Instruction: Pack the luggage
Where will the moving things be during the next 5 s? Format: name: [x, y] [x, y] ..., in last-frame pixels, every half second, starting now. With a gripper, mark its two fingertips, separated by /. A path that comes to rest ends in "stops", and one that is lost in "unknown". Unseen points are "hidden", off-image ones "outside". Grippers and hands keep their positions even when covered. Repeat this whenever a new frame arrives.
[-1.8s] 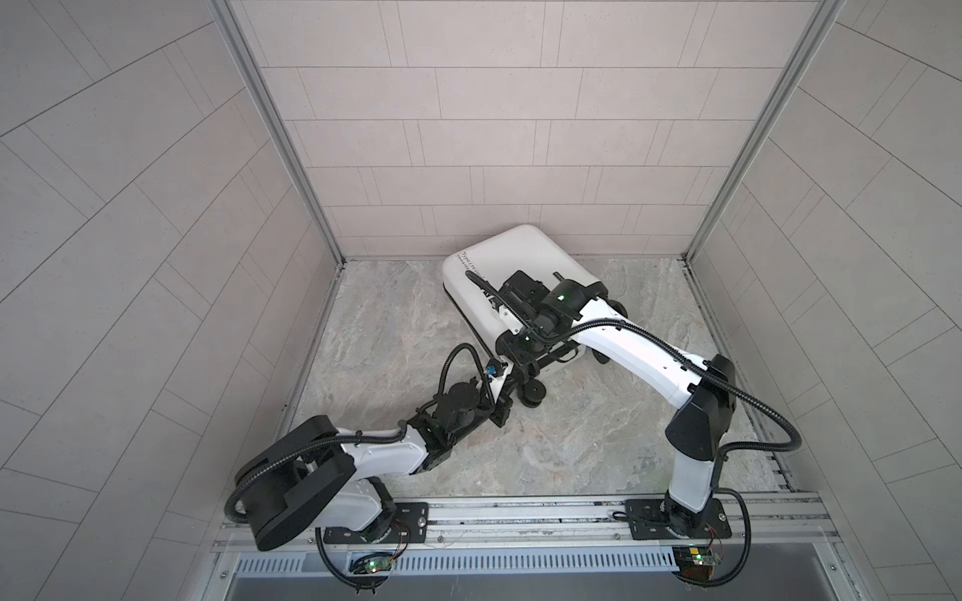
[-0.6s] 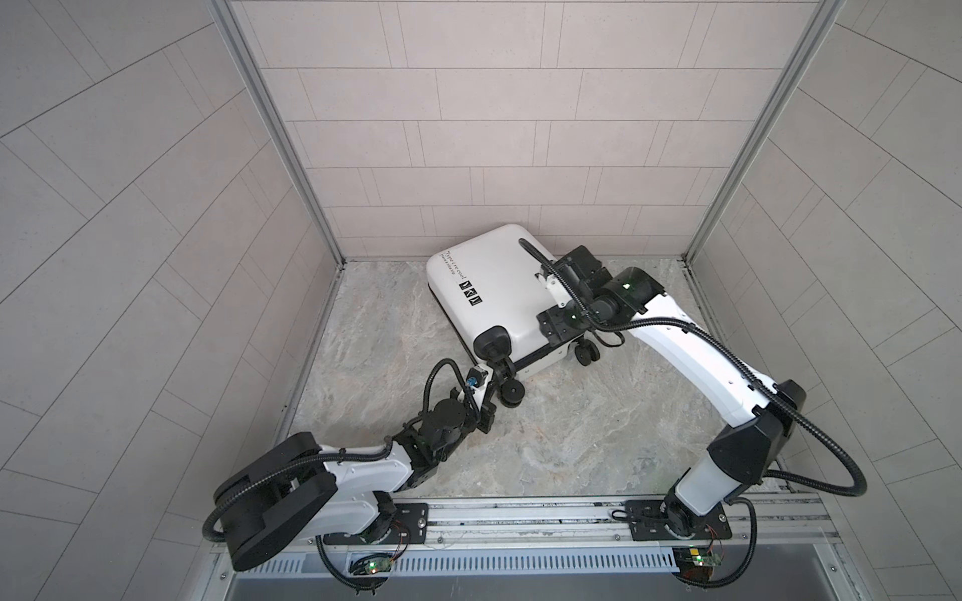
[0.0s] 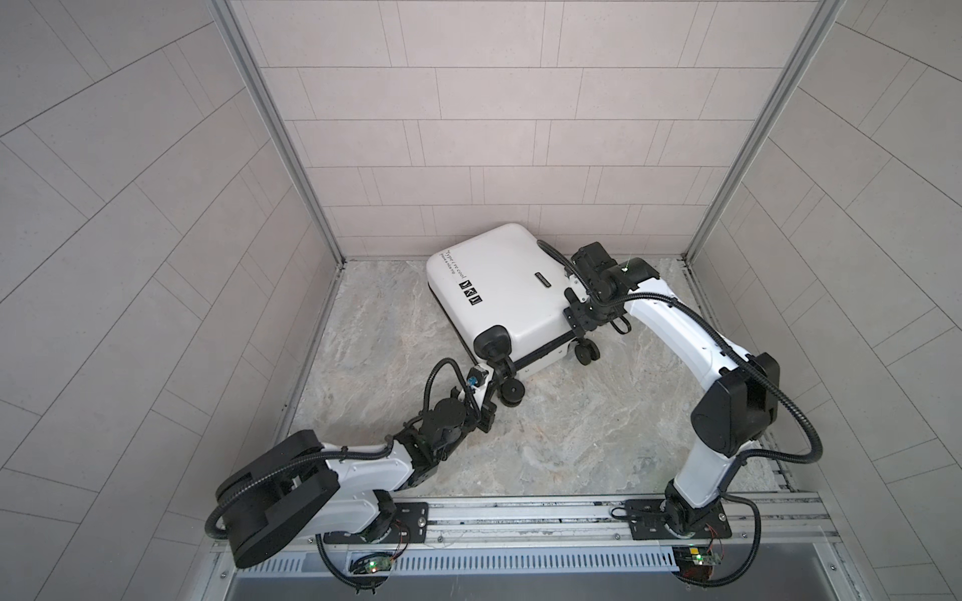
left gripper: [493, 376]/[499, 379] [498, 380]/[504, 383] [506, 382]/[512, 385] [521, 376]/[527, 379] [536, 371]/[542, 374] [558, 362]/[564, 365] [575, 357]/[581, 360] [575, 362]/[590, 370] [543, 364]/[570, 374] [483, 356]/[508, 362] [484, 363]/[504, 376]
right gripper: [567, 308]/[579, 331] [568, 306]/[580, 329] [568, 305]/[582, 328] [565, 310]/[579, 332] [560, 317]/[574, 339] [558, 320]/[571, 343] [558, 319]/[572, 343] [556, 320]/[570, 344] [564, 317]/[572, 341] [590, 322]/[592, 343] [612, 344]/[617, 360]

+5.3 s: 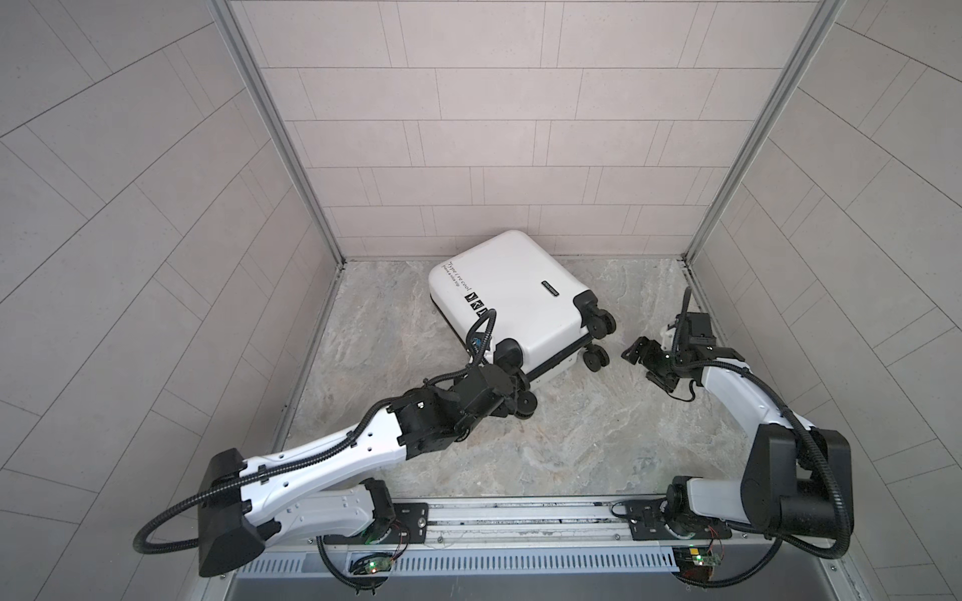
white wheeled suitcase: [513, 314] [513, 314] [513, 314] [502, 313] [479, 314] [469, 317] [469, 317] [475, 317] [492, 317] [513, 316] [506, 314]
left gripper: [507, 365]/[525, 380] [518, 362]/[537, 377] [520, 360]/[539, 377] [494, 354]/[513, 372] [443, 347]/[464, 365] [406, 321]/[426, 342] [388, 296]/[406, 317] [397, 281]/[411, 298] [421, 263]/[432, 280] [446, 249]/[455, 267] [430, 299]/[433, 324]
right gripper: [624, 352]/[631, 364] [610, 348]/[623, 365] [596, 346]/[612, 366] [579, 347]/[592, 364] [548, 356]/[556, 374] [545, 355]/[550, 371] [549, 343]/[551, 358] [538, 355]/[539, 371] [537, 374]/[538, 391] [540, 386]/[541, 404] [528, 381]/[530, 399]

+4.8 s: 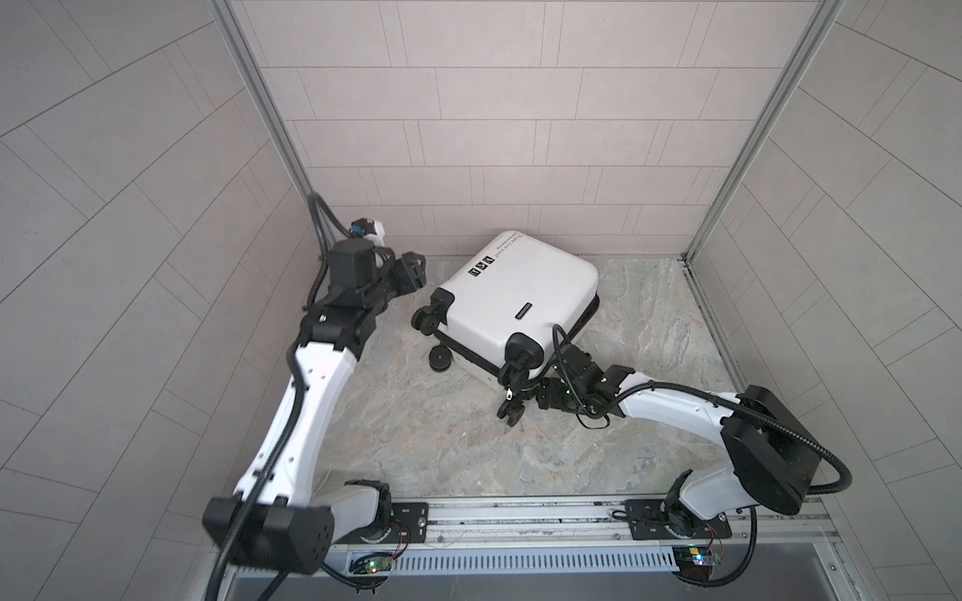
left gripper: [419, 255]/[425, 281] [452, 386]/[448, 410] [489, 422]/[479, 448] [495, 401]/[492, 420] [494, 389]/[500, 401] [493, 399]/[498, 415] [488, 400]/[493, 416] [459, 396]/[477, 402] [466, 407]/[479, 413] [483, 406]/[489, 414] [487, 391]/[492, 397]
right gripper: [534, 385]/[535, 403] [517, 373]/[519, 391] [538, 362]/[538, 379] [552, 356]/[554, 372] [556, 356]/[558, 371] [557, 357]/[559, 374] [560, 358]/[562, 374] [561, 356]/[562, 373] [557, 343]/[559, 361] [553, 330]/[556, 348] [555, 329]/[558, 347]

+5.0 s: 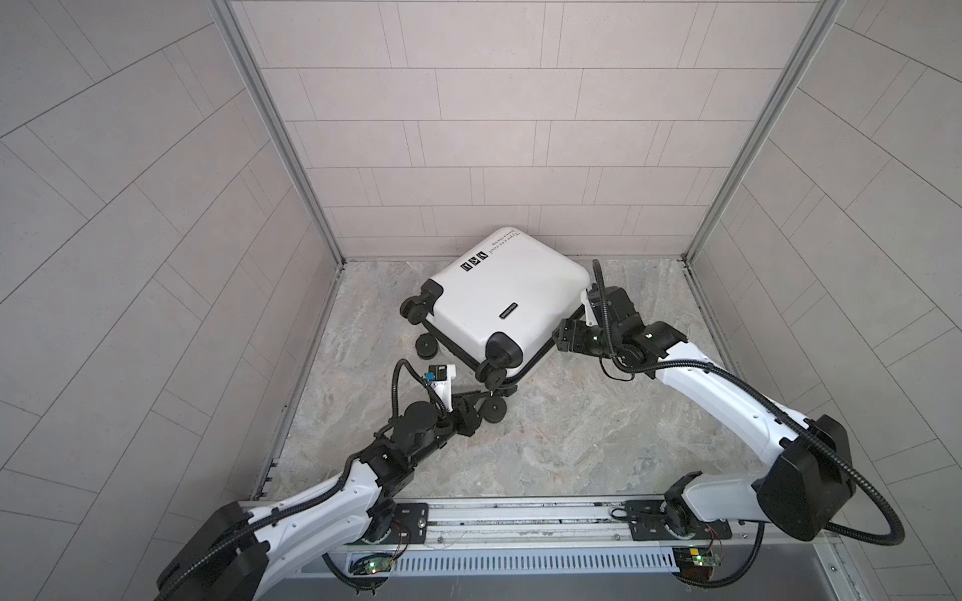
right gripper: [555, 329]/[558, 347] [555, 329]/[558, 347] [555, 329]/[558, 347] [552, 331]/[555, 349] [506, 352]/[510, 374] [483, 359]/[488, 381] [474, 359]/[480, 382] [473, 357]/[479, 379] [507, 337]/[513, 357] [552, 311]/[560, 327] [588, 288]/[597, 300]

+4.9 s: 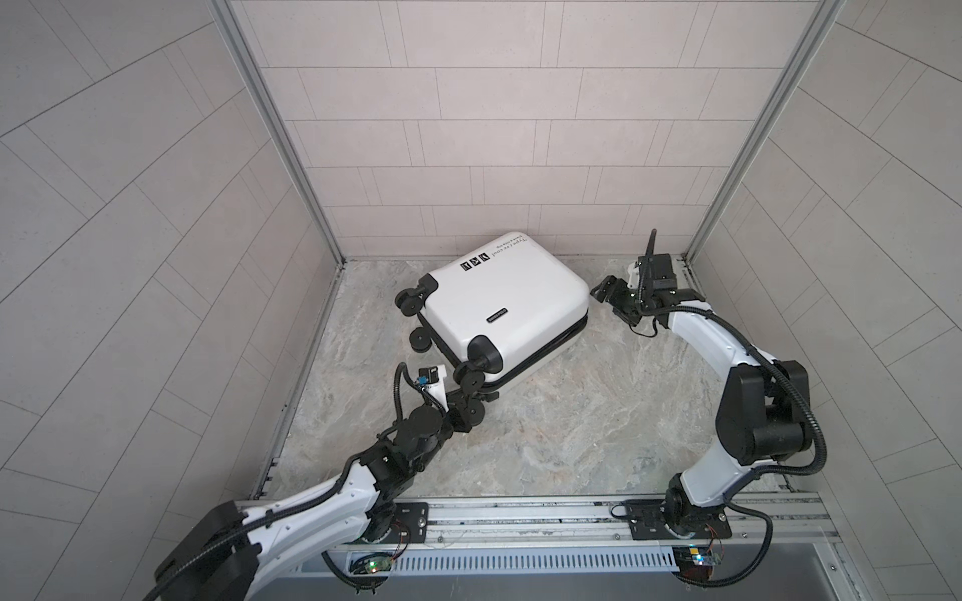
left gripper: [471, 389]/[476, 395] [458, 388]/[464, 394] [457, 388]/[463, 394] [457, 388]/[463, 394] [458, 388]/[464, 394] [465, 389]/[474, 395] [471, 391]/[486, 397] [473, 388]/[489, 395] [477, 381]/[493, 392] [485, 373]/[499, 387] [494, 367]/[508, 384]
right gripper: [591, 288]/[600, 300] [568, 284]/[576, 297] [467, 358]/[478, 376] [457, 354]/[469, 374] [449, 351]/[461, 372] [450, 348]/[462, 369] [474, 348]/[487, 368] [510, 355]/[526, 374] [520, 367]/[537, 386] [520, 374]/[538, 395] [525, 379]/[542, 402]

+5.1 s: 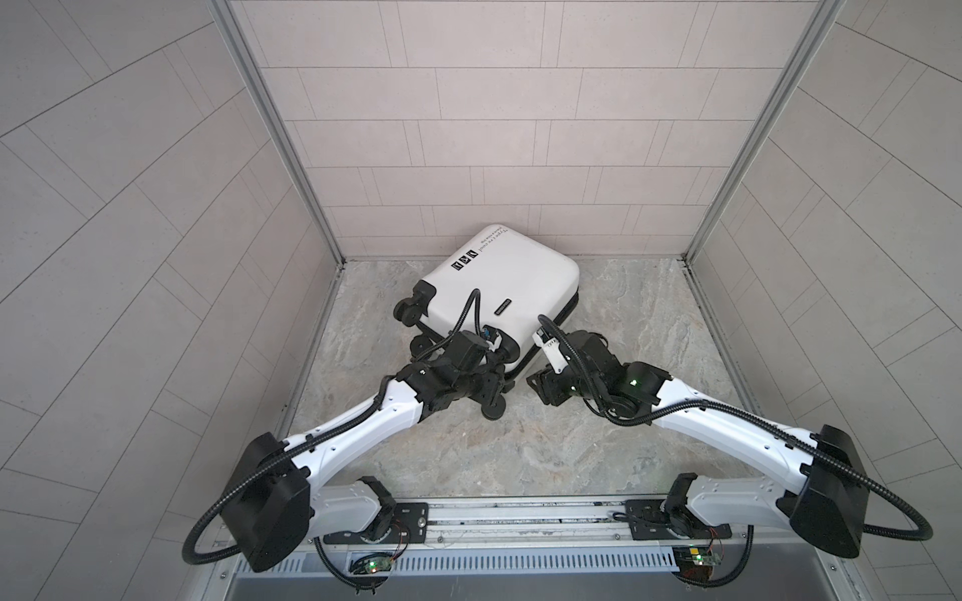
left gripper: [496, 367]/[510, 383] [499, 364]/[513, 380] [502, 359]/[516, 376] [512, 355]/[524, 372] [522, 348]/[534, 367] [528, 343]/[540, 362] stops
right gripper: [528, 379]/[544, 403] [532, 374]/[549, 400] [520, 380]/[532, 400] [521, 383]/[530, 402] [525, 384]/[531, 402] [528, 381]/[533, 397] [527, 375]/[528, 386] [525, 368]/[522, 377] stops

